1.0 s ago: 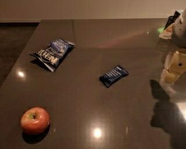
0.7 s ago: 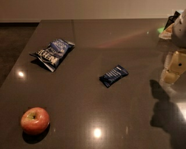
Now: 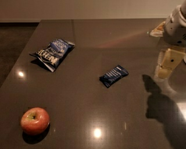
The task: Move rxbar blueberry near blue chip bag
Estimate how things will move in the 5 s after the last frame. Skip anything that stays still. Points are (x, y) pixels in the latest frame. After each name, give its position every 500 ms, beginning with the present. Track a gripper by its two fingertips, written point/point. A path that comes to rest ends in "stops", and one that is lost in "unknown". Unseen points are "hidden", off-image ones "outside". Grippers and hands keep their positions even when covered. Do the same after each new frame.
dark blue snack bar: (114, 76) (114, 76) (114, 76) (114, 76) (114, 76) (114, 76) (114, 76) (114, 76) (115, 77) (112, 73) (101, 63)
robot gripper: (151, 34)/(159, 80) (135, 36)/(149, 78) (121, 42)/(141, 81) (109, 48)/(134, 85) (105, 54)/(130, 88) (102, 58)/(129, 90) (100, 63)/(127, 93) (102, 69)/(121, 90) (106, 74)/(115, 85) (102, 70)/(110, 81) (91, 60)/(99, 72)

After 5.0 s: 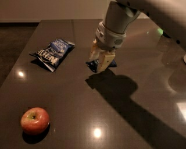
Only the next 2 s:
dark blue snack bar: (101, 63) (82, 65) (71, 66) (70, 63) (72, 59)
robot gripper: (91, 60)/(99, 72) (72, 62)/(78, 74) (61, 63)/(67, 74) (60, 59)/(66, 70) (62, 55)/(67, 64)

